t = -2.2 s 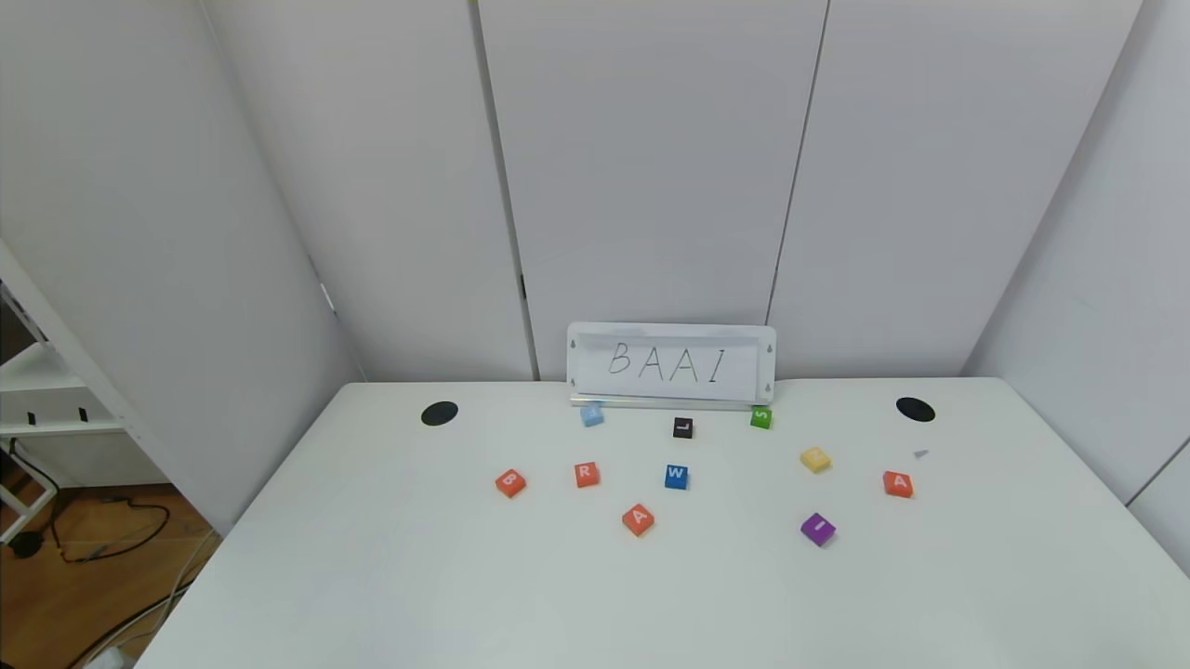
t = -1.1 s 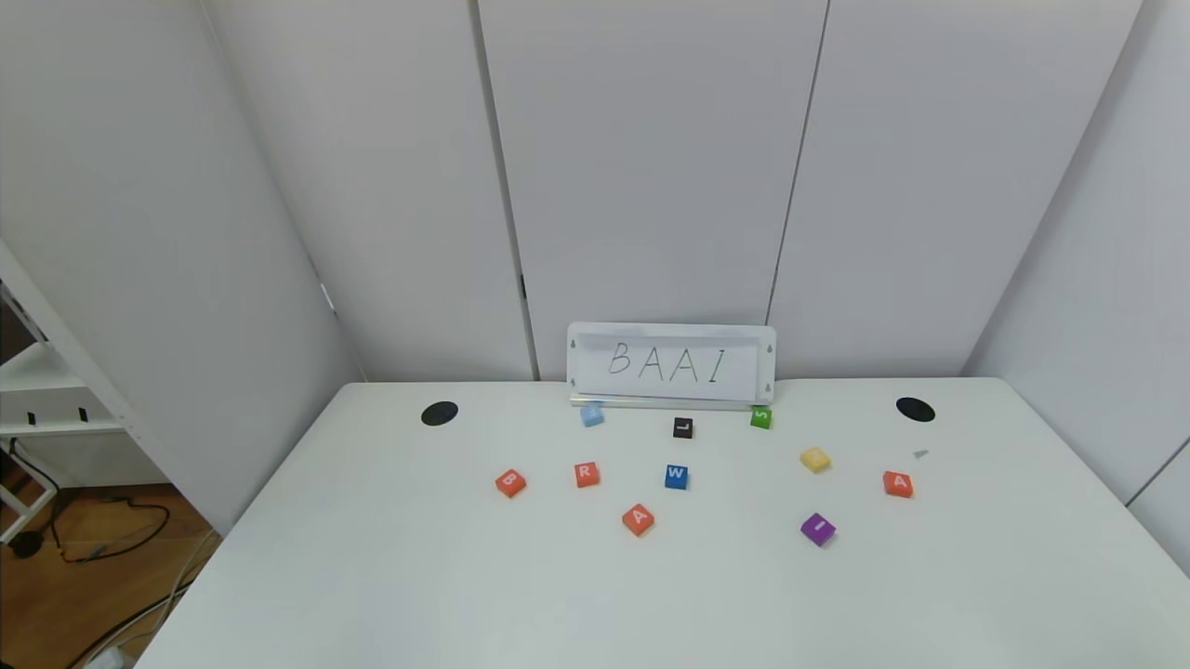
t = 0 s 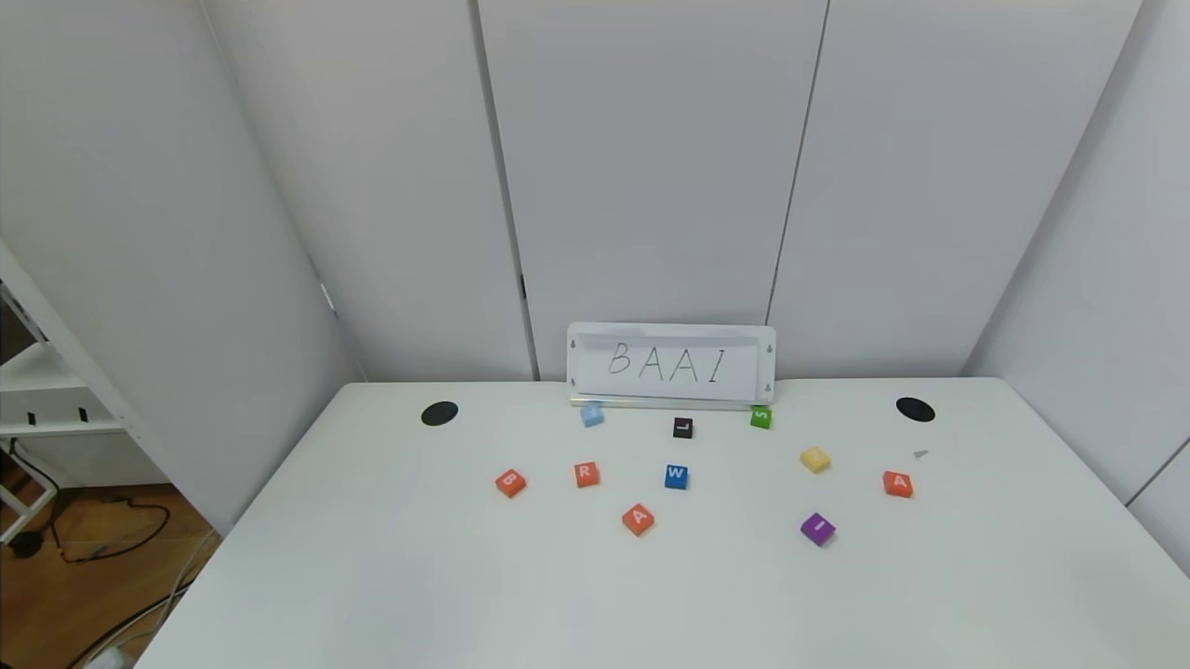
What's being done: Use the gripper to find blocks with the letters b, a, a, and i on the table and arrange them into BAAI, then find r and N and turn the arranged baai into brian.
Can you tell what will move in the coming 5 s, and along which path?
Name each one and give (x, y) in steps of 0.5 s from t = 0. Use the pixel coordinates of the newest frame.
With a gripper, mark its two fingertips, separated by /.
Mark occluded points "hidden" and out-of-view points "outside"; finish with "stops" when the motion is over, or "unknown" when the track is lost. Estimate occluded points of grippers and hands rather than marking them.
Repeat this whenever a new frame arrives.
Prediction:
robot's left gripper: outside outside outside outside/(138, 307) (92, 326)/(236, 327) (189, 360)/(311, 362) (291, 374)/(391, 385) (381, 396)/(463, 412) (425, 421)/(497, 442) (460, 437)/(524, 462) (476, 450)/(536, 477)
robot's right gripper: outside outside outside outside (1105, 310)/outside (1018, 345)/(1132, 342) (989, 363)/(1096, 363) (983, 368)/(1087, 367) stops

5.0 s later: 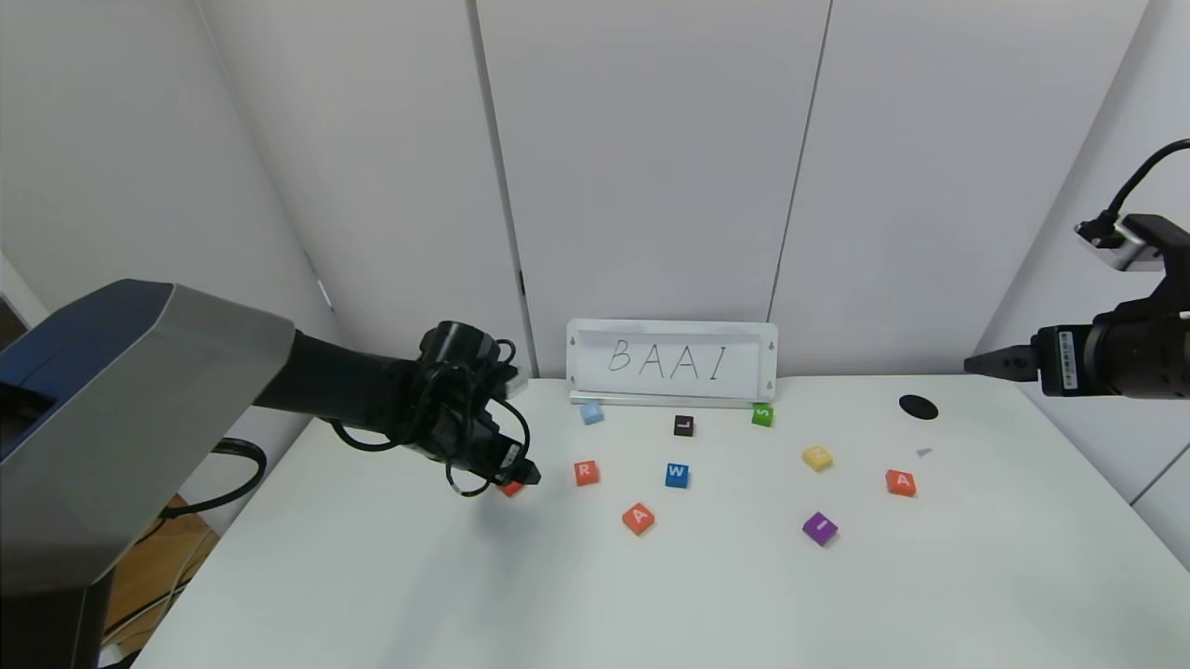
robot's left gripper: (476, 450)/(536, 477) (486, 461)/(543, 488) (486, 469)/(542, 495) (487, 472)/(543, 497) (502, 479)/(527, 490) (506, 481)/(522, 488) (493, 475)/(511, 481) (469, 488)/(490, 490) (463, 533)/(486, 534) (467, 573)/(491, 573) (466, 592)/(490, 592)
robot's right gripper: (979, 371)/(1082, 371) (979, 373)/(1082, 373) (977, 374)/(1080, 375) (977, 375)/(1079, 375) (976, 375)/(1077, 376) (975, 375)/(1077, 375) (974, 376)/(1075, 377) (973, 377)/(1074, 377) (971, 378)/(1072, 379) (968, 381)/(1067, 381) (963, 385)/(1062, 386)

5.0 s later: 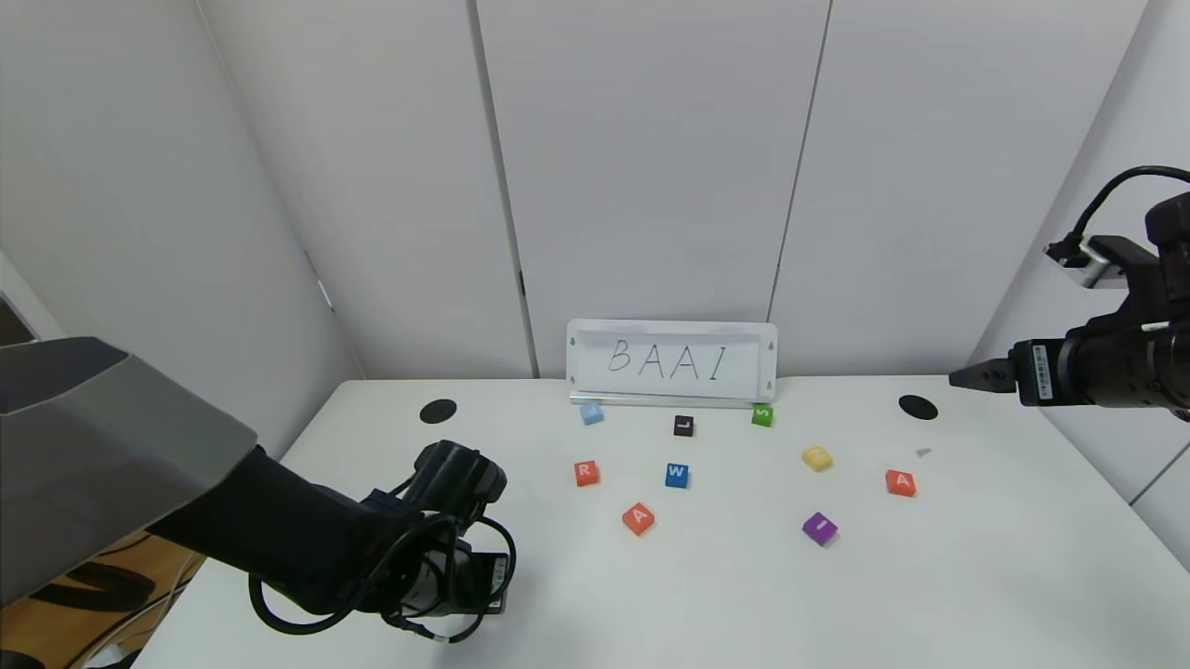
robot's left gripper: (466, 592)/(490, 592) (468, 594)/(491, 594) (468, 596)/(491, 596) (467, 597)/(491, 598) (468, 598)/(491, 598) (468, 599)/(491, 599) (465, 600)/(493, 601) (448, 599)/(511, 600) (441, 595)/(518, 595) (436, 559)/(519, 556) (454, 507)/(539, 505)

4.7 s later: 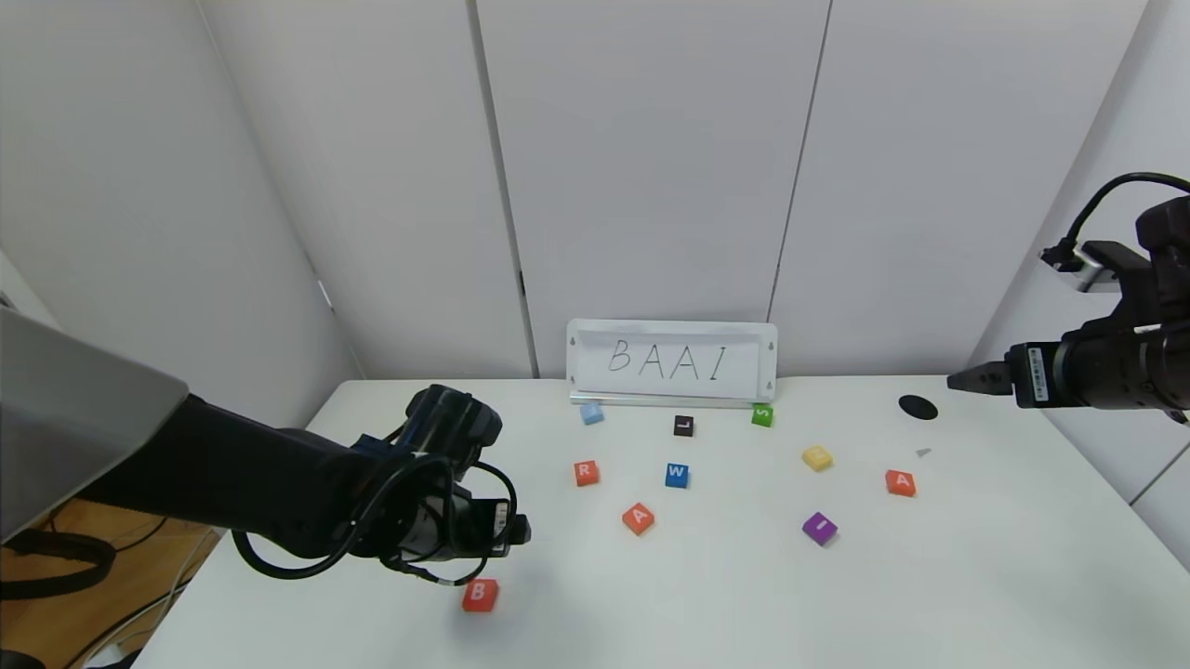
robot's left gripper: (439, 540)/(524, 537) (475, 487)/(558, 486) (514, 478)/(595, 482) (554, 485)/(634, 503) (571, 490)/(648, 513) (584, 501)/(665, 506) (594, 505)/(670, 506) (594, 500)/(667, 498) (587, 508)/(660, 506) (581, 508)/(653, 507) (570, 520)/(644, 519)

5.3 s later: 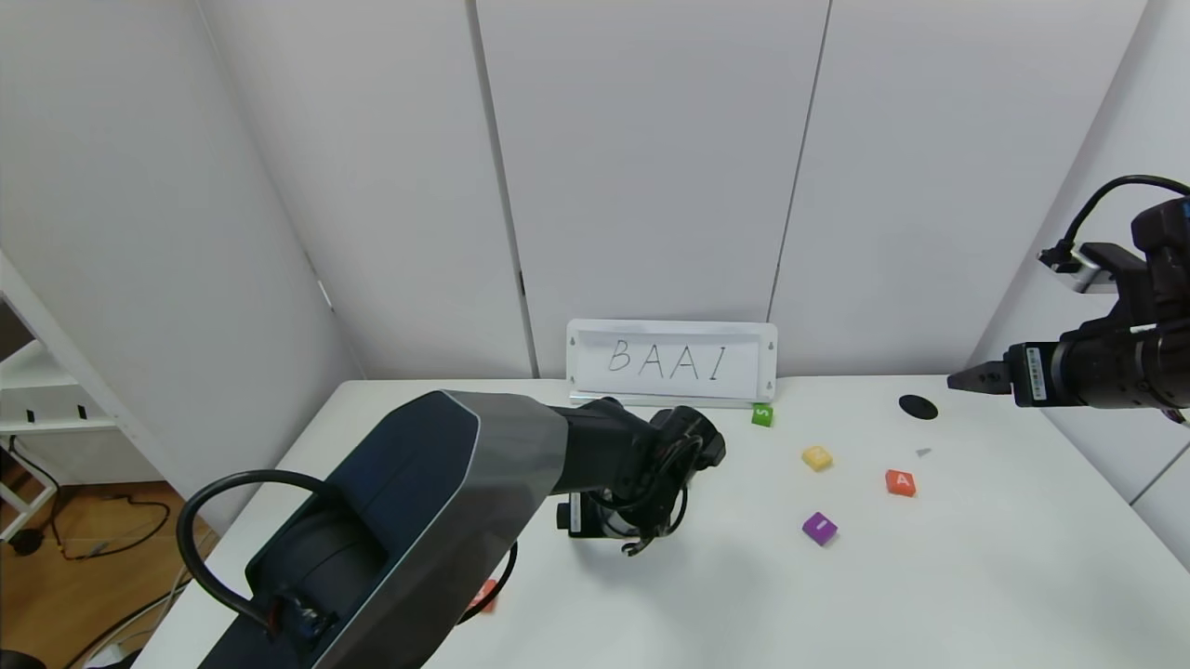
red A block: hidden hidden (634, 524) (631, 524) (629, 522) (628, 522) (627, 521) (626, 519) (621, 515) (613, 513) (593, 522)
robot's left gripper: (570, 521)/(643, 520) (582, 521)/(656, 519) (590, 520)/(663, 515) (589, 519)/(662, 512) (601, 513)/(657, 504) (619, 512)/(638, 509) (619, 511)/(638, 508) (619, 509)/(638, 506) (617, 502)/(636, 499) (607, 499)/(627, 496) (590, 505)/(611, 502)
robot's right gripper: (962, 388)/(1060, 389) (964, 387)/(1062, 389) (964, 387)/(1062, 389) (963, 388)/(1061, 390) outside outside (980, 371)/(1082, 373) (964, 388)/(1062, 390) stops

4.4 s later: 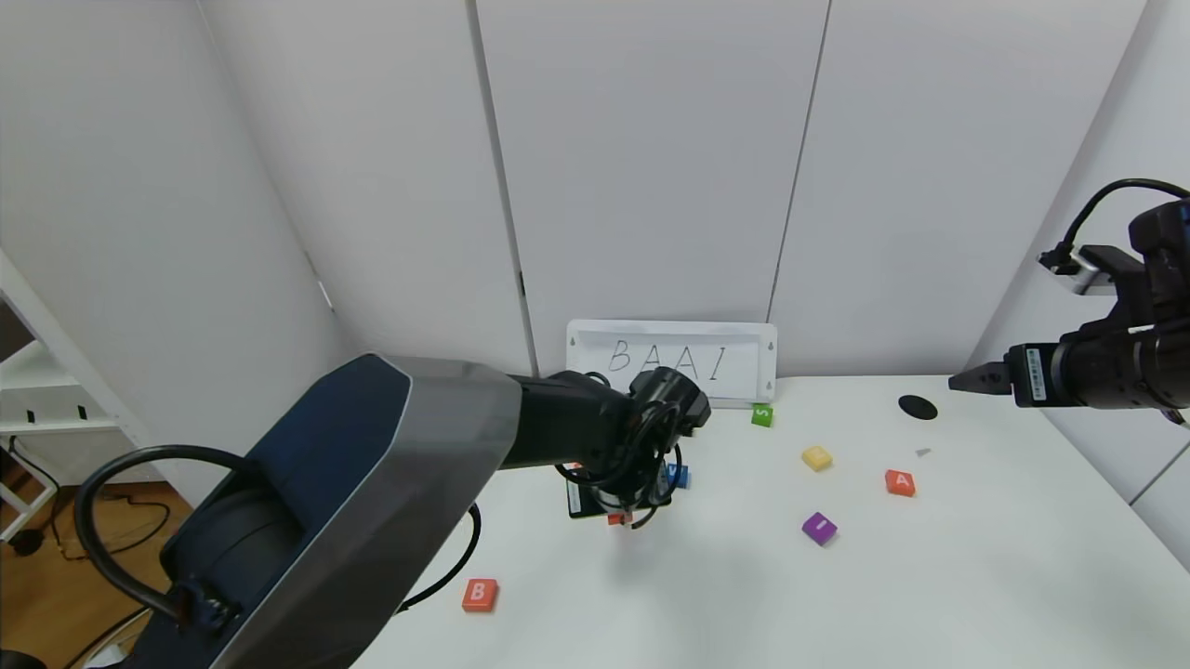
red A block: (617, 511) (597, 520) (578, 530) (562, 541) (564, 559) (573, 575) (576, 586) stops
robot's left gripper: (609, 499)/(629, 496) (595, 503)/(615, 499) (572, 513)/(593, 509) (549, 527)/(570, 523) (554, 547)/(575, 544) (563, 564)/(585, 562) (565, 577)/(587, 575) (564, 577)/(586, 575) (567, 572)/(589, 570) (552, 576)/(602, 571) (542, 571)/(612, 565)

